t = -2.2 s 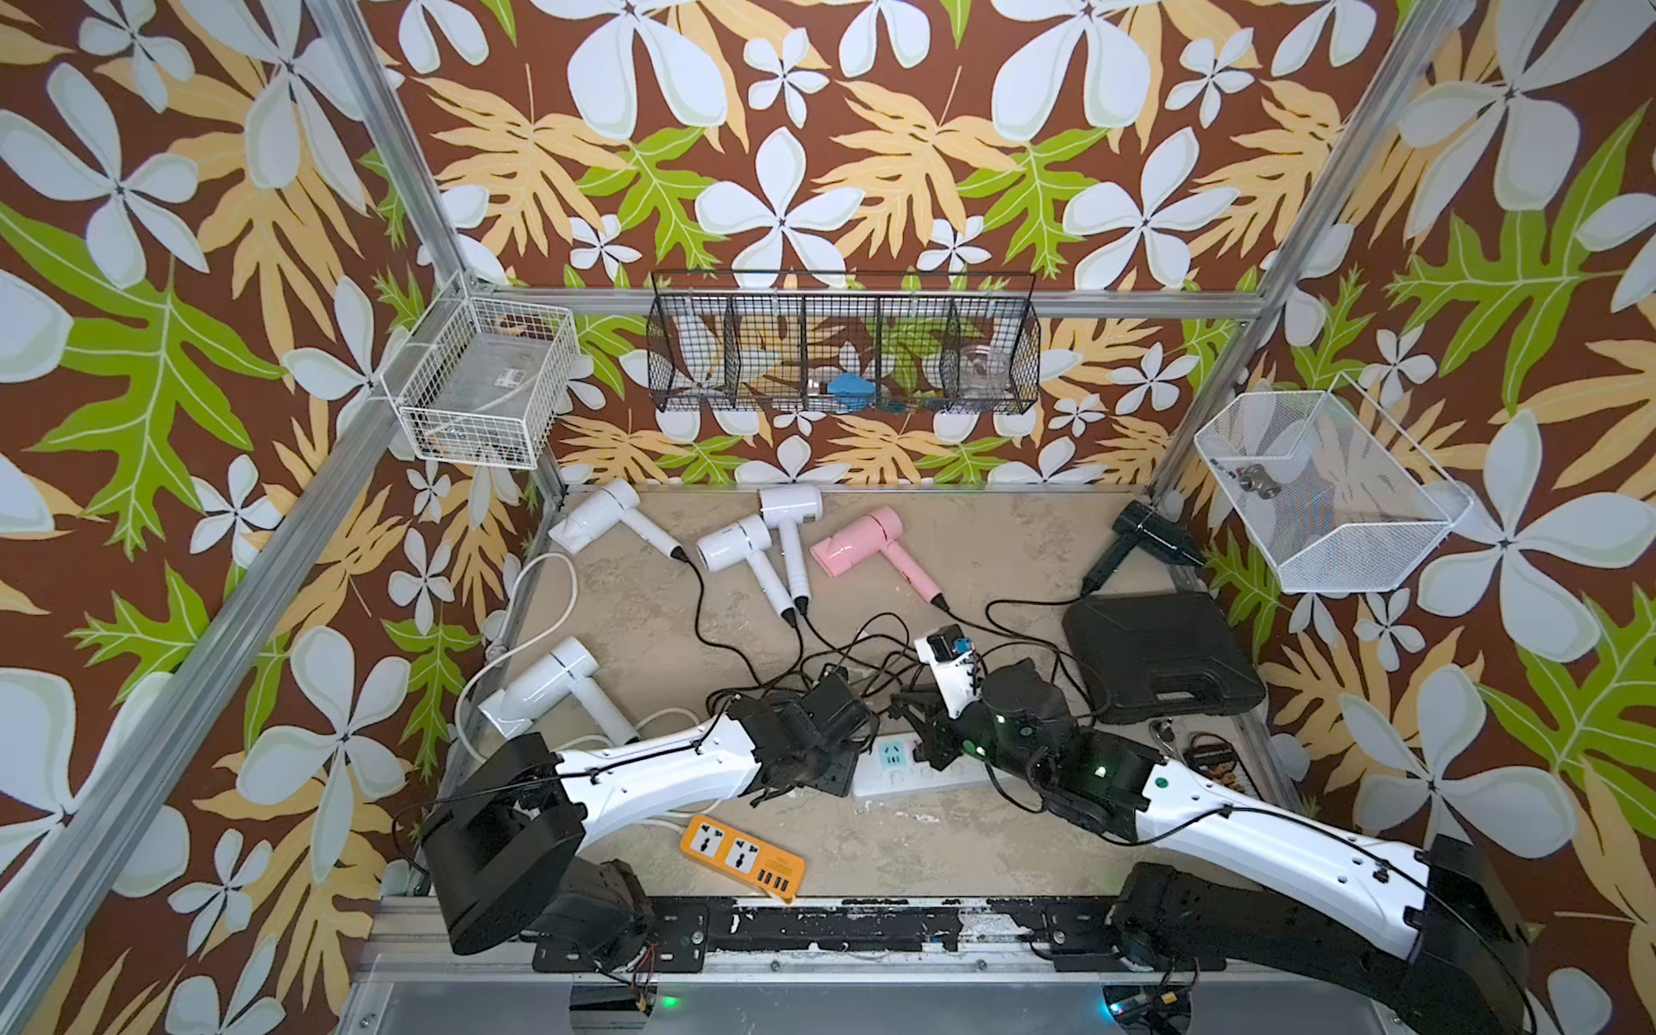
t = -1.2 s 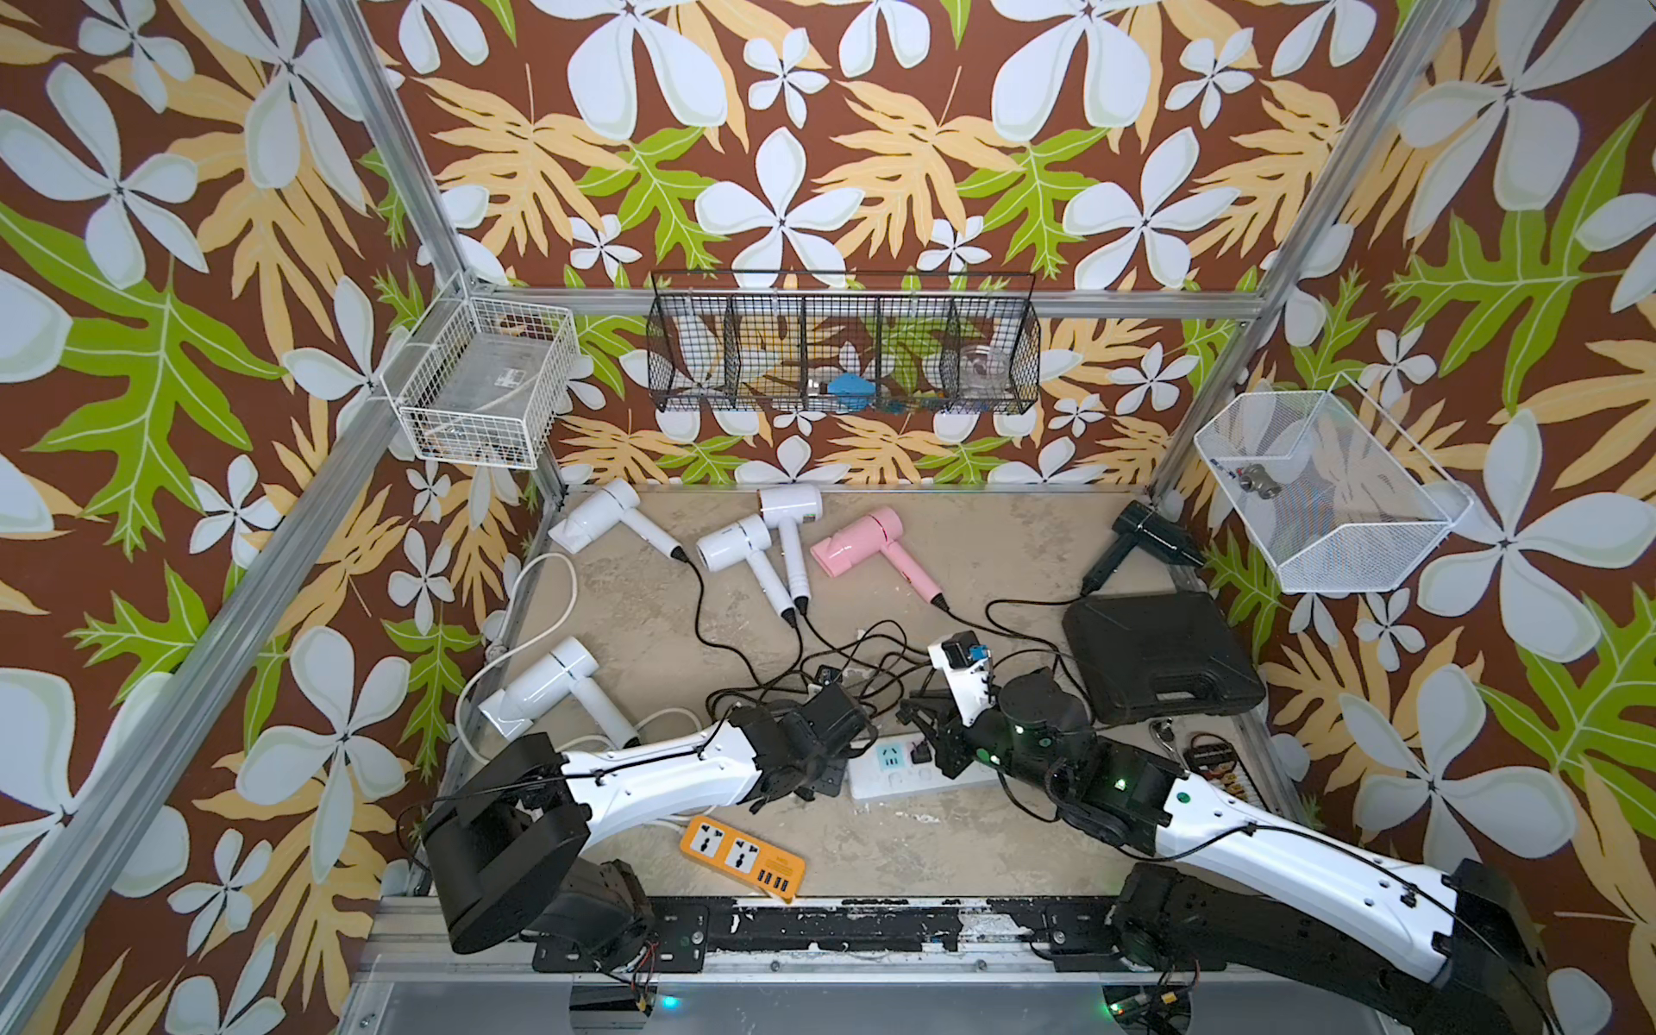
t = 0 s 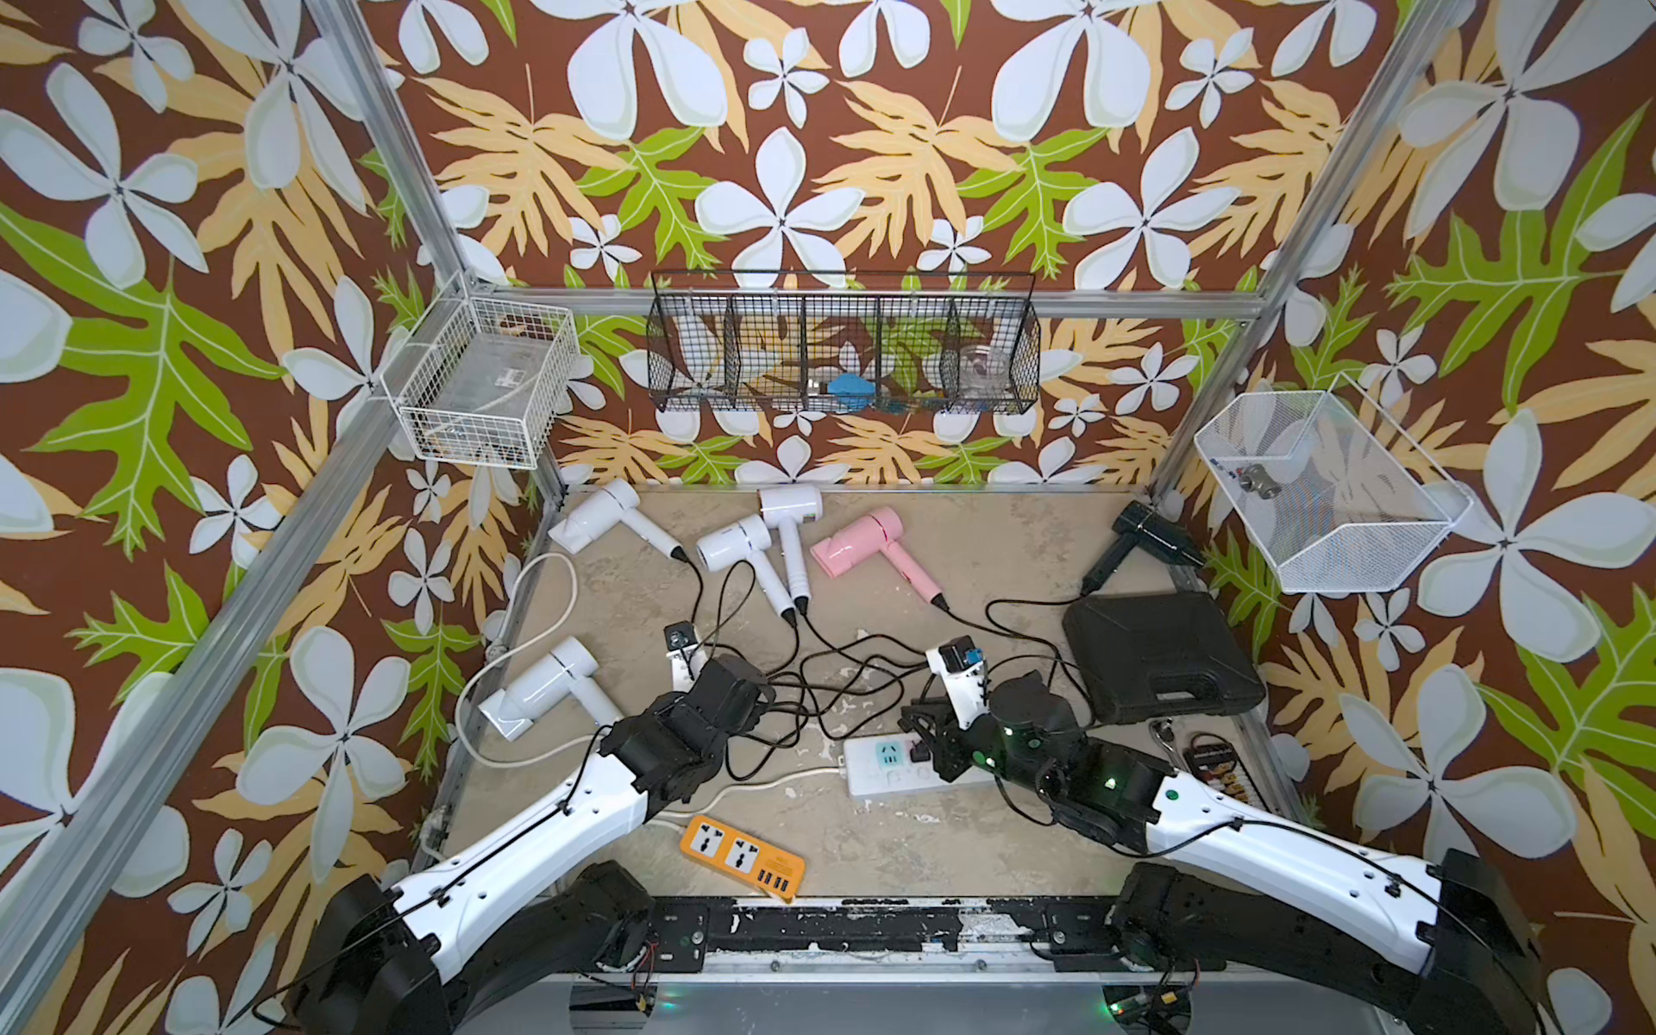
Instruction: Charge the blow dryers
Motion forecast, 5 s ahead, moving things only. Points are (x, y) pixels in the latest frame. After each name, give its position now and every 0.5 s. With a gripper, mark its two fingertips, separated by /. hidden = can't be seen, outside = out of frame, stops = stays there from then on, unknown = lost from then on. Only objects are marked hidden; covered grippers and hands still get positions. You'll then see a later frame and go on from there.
robot's left gripper: (691, 698)/(740, 683) (715, 659)/(780, 641) (704, 666)/(768, 657) stops
robot's right gripper: (903, 711)/(909, 707) (904, 726)/(910, 723) (898, 743)/(905, 739) (889, 745)/(896, 742) (883, 750)/(891, 748) (886, 745)/(893, 742) (885, 744)/(893, 742) (885, 749)/(892, 747) stops

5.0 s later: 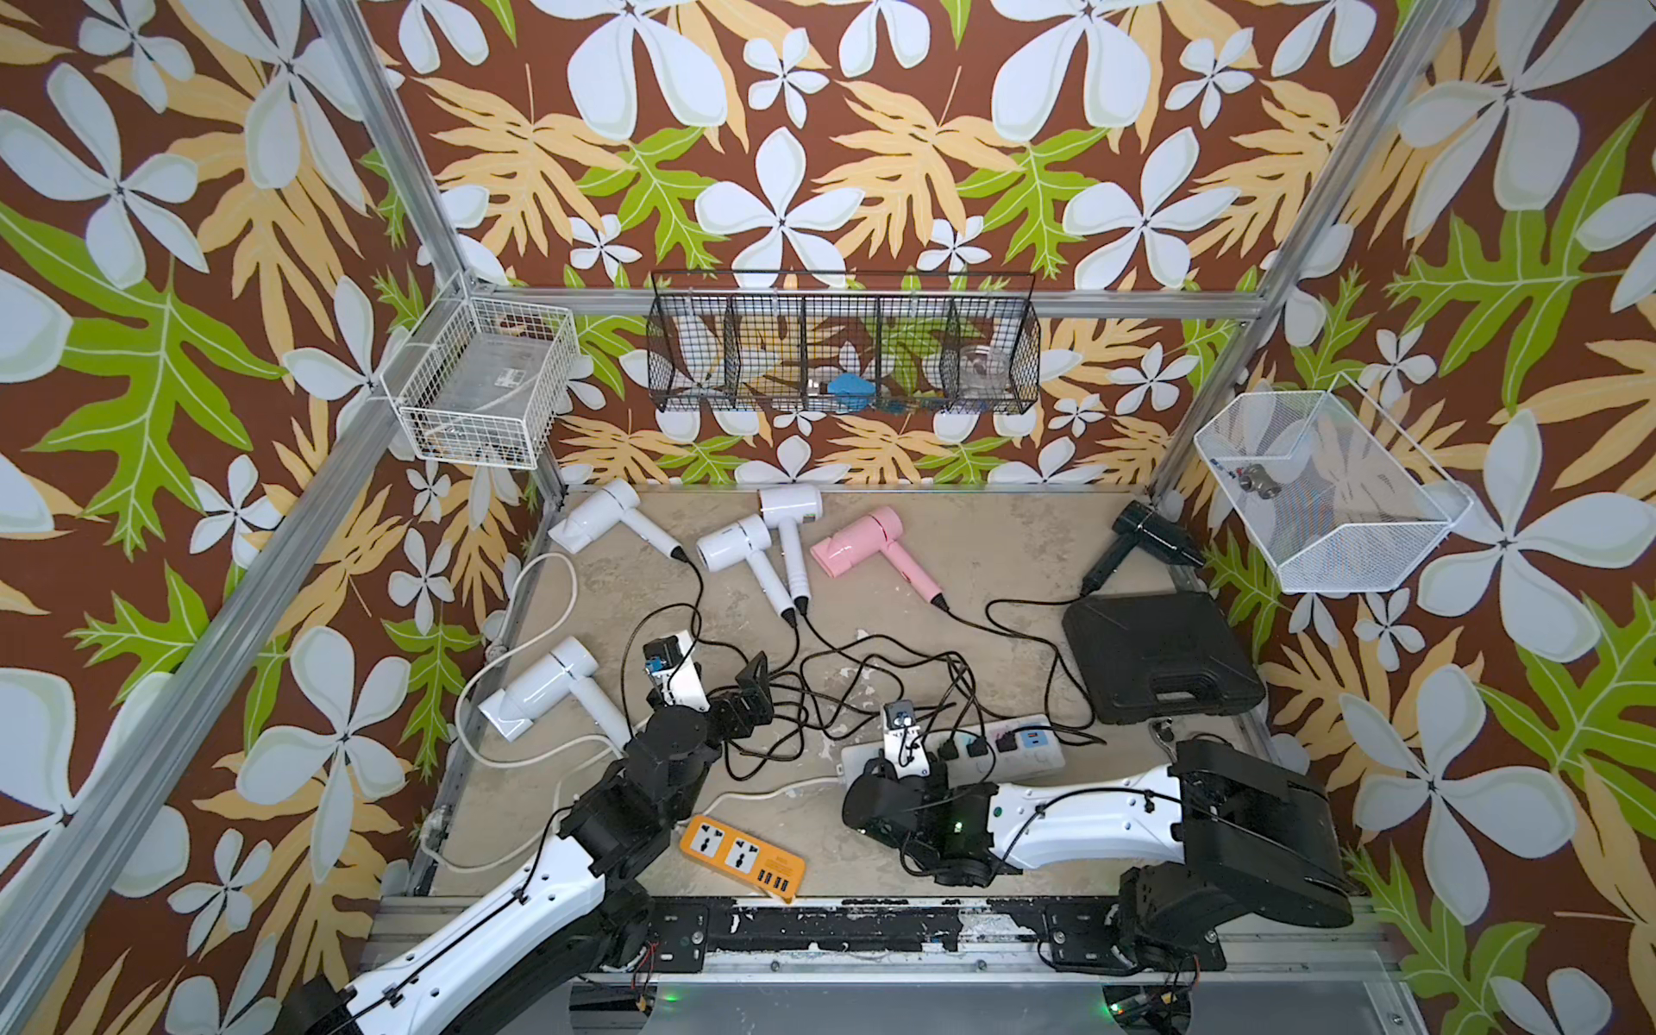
robot's left gripper: (700, 666)/(763, 656) (698, 664)/(760, 655) (691, 663)/(754, 652) (680, 668)/(743, 653) (669, 676)/(728, 653) (659, 701)/(703, 665) stops
robot's right gripper: (886, 758)/(894, 757) (892, 747)/(900, 746) (865, 753)/(906, 737) (839, 782)/(886, 737) (762, 784)/(796, 738) (717, 756)/(736, 732) (693, 751)/(707, 736) (695, 749)/(709, 736) (697, 742)/(712, 727) stops

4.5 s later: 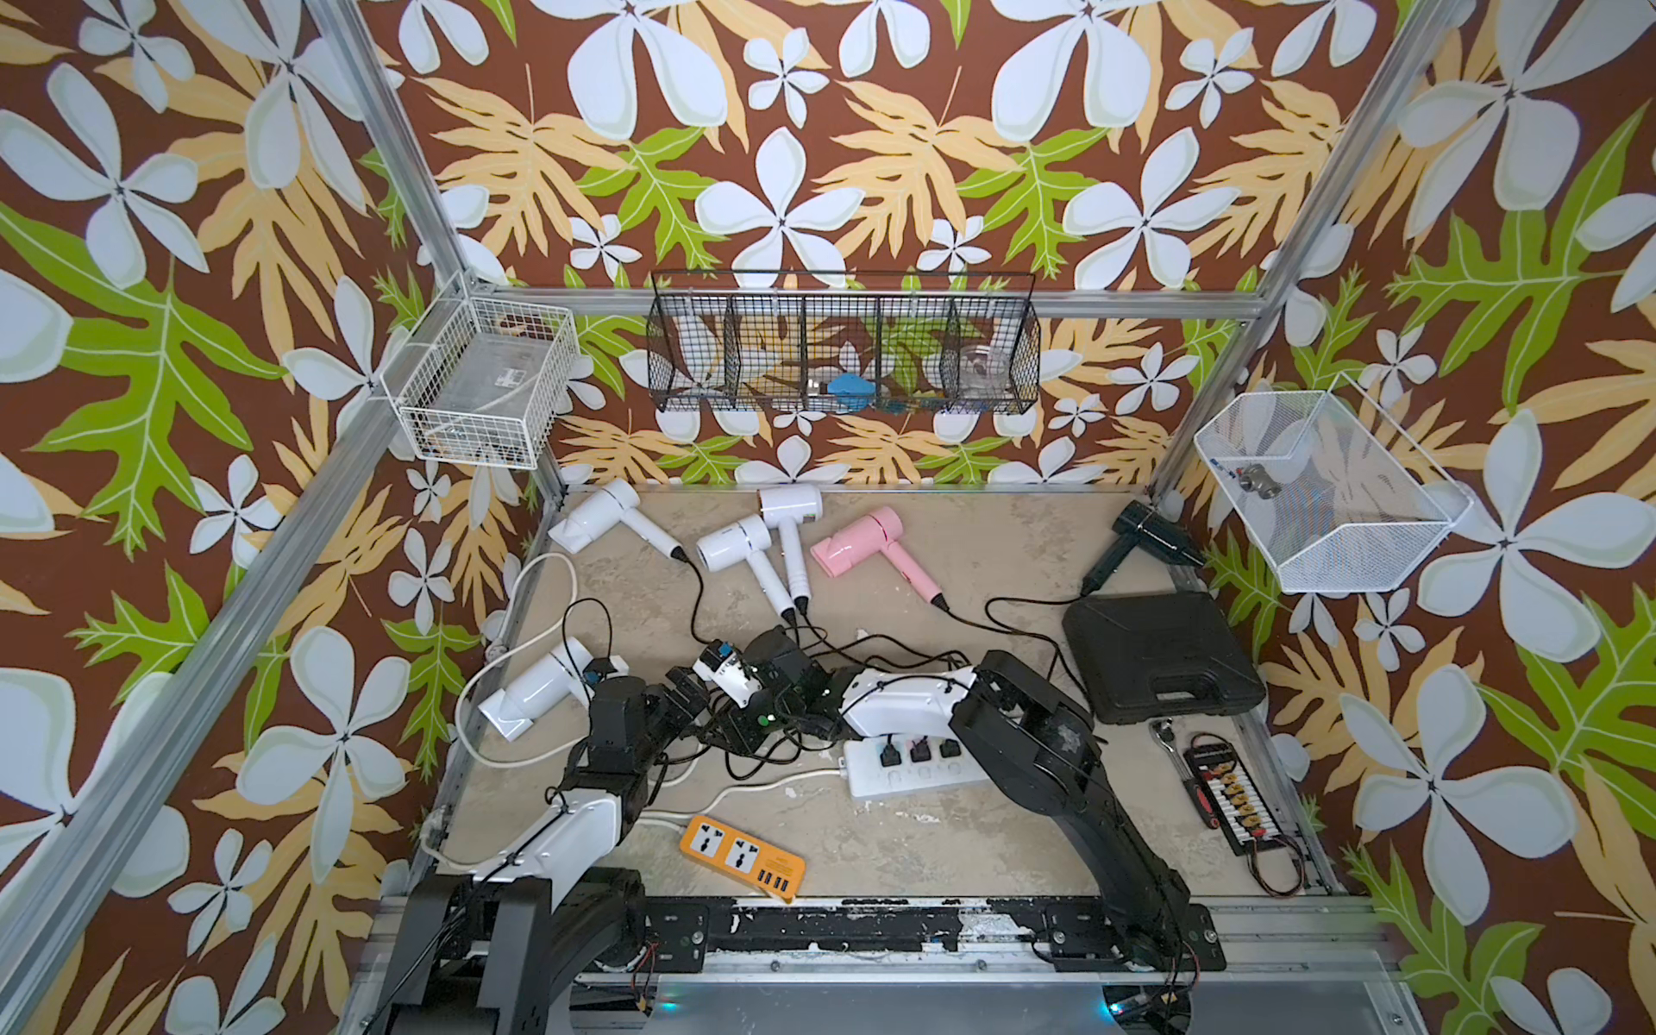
orange power strip: (743, 856) (743, 856) (743, 856) (743, 856) (743, 856) (743, 856) (743, 856) (743, 850) (748, 819) (752, 788) (753, 781)
robot's left gripper: (660, 712)/(700, 672) (661, 712)/(700, 672) (659, 706)/(699, 667) (656, 706)/(693, 663) (655, 762)/(691, 703) (661, 841)/(711, 779) (696, 877)/(748, 815) (768, 891)/(815, 828) (796, 818)/(838, 766) (775, 788)/(818, 742) (746, 680)/(804, 659)
robot's right gripper: (698, 739)/(711, 724) (695, 733)/(703, 724) (706, 726)/(708, 724) (753, 681)/(755, 679) (796, 679)/(799, 677) (821, 677)/(823, 676) (837, 673)/(839, 671) (842, 670)/(844, 669) (846, 670)/(848, 669) (843, 670)/(845, 668) (818, 684)/(819, 681)

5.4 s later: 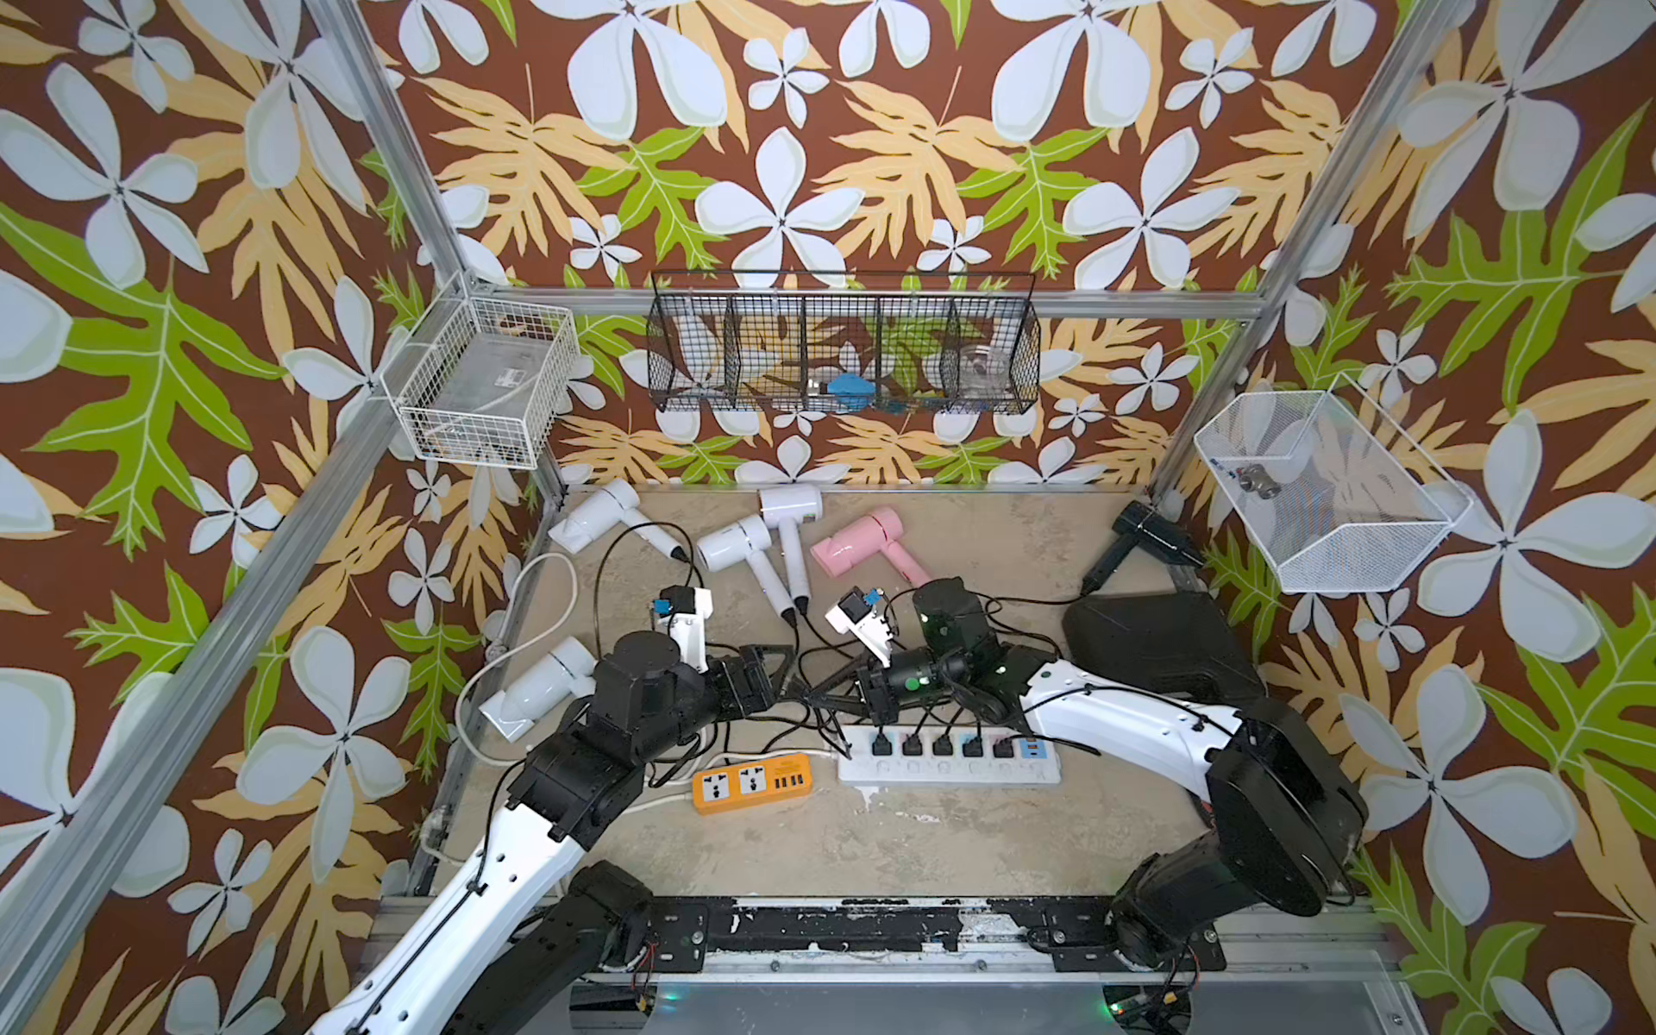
robot's left gripper: (745, 663)/(793, 653) (779, 685)/(794, 679) (789, 683)/(796, 679) (792, 684)/(793, 684) (789, 685)/(790, 684) (777, 667)/(777, 666) (761, 667)/(762, 665) (759, 698)/(760, 696) (765, 711)/(765, 708) (768, 705)/(768, 703) (770, 694)/(771, 693)
robot's right gripper: (812, 700)/(812, 698) (820, 699)/(820, 698) (821, 699)/(821, 698) (819, 703)/(818, 703) (821, 691)/(814, 684) (811, 727)/(825, 698) (776, 794)/(796, 754) (769, 746)/(799, 718) (772, 721)/(788, 706) (767, 700)/(776, 696) (773, 713)/(772, 734)

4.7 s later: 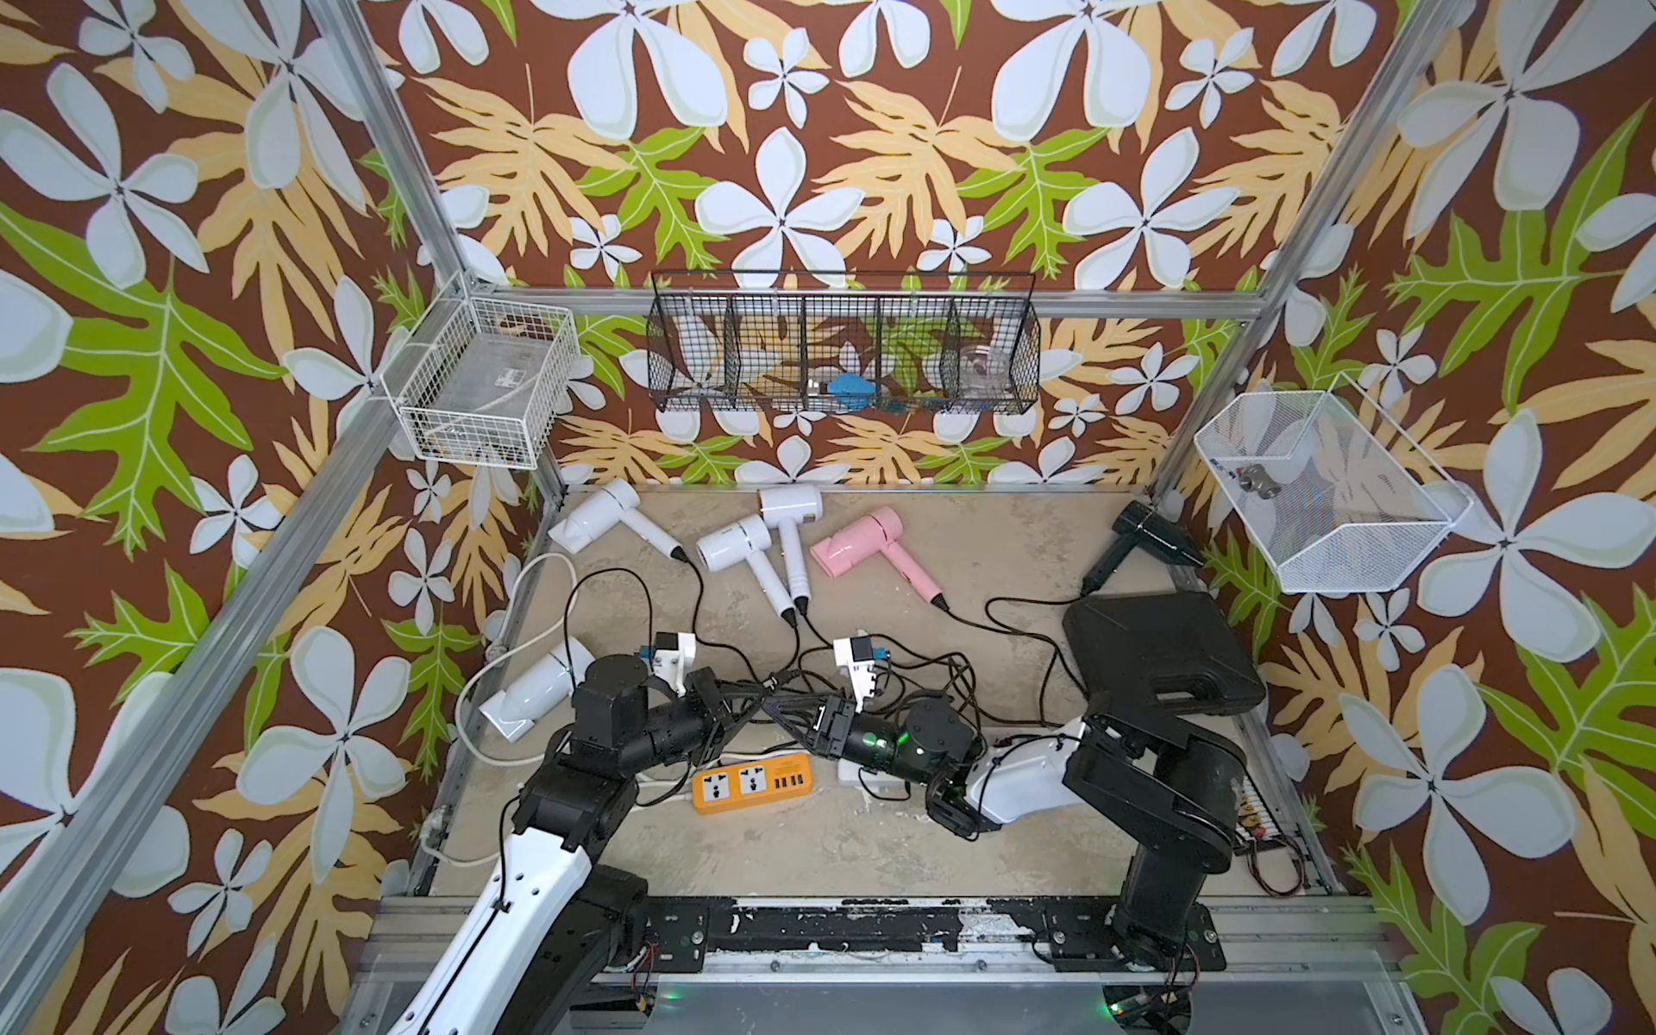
robot's left gripper: (769, 693)/(770, 691) (776, 699)/(777, 698) (786, 709)/(787, 709) (789, 711)/(789, 710) (788, 710)/(789, 710) (784, 703)/(786, 701) (713, 675)/(756, 652) (685, 684)/(733, 648) (659, 701)/(703, 661) (640, 697)/(685, 654) (636, 696)/(682, 654)
robot's right gripper: (765, 705)/(769, 711) (782, 701)/(782, 728) (802, 687)/(799, 708) (805, 685)/(802, 696) (810, 690)/(808, 698) (809, 690)/(808, 693) (806, 699)/(807, 700) (783, 732)/(787, 731) (751, 756)/(757, 755) stops

